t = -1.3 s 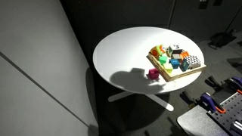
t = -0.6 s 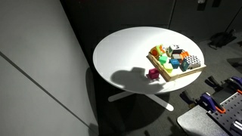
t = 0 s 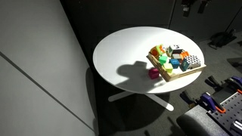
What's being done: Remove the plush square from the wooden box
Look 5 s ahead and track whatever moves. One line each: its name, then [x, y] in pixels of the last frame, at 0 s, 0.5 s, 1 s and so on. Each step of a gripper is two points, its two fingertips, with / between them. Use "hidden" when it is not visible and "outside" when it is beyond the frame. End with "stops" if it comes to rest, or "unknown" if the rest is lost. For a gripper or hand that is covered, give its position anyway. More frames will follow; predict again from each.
robot gripper: [186, 16]/[200, 12] [175, 25]/[189, 21] [170, 32]/[183, 27] [169, 32]/[183, 27] [166, 35]/[179, 30] [162, 38]/[174, 33] [157, 41]/[168, 37] [152, 44]/[163, 40] [152, 45]/[163, 41] [153, 46]/[164, 41] [154, 47]/[165, 42]

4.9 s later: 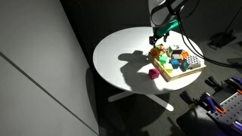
colorful plush cube: [158, 51] [158, 51] [158, 51] [158, 51] [157, 51] [155, 49] [152, 48] [150, 48] [148, 51] [148, 56] [148, 64]
robot gripper: [154, 46]/[165, 42] [155, 47]/[166, 42] [154, 48]/[165, 43] [153, 48]/[164, 44] [153, 48]/[162, 46] [151, 46]/[158, 44] [149, 44]/[154, 42] [148, 45]/[152, 43] [147, 47]/[151, 45] [149, 48]/[156, 45] [152, 48]/[162, 43]

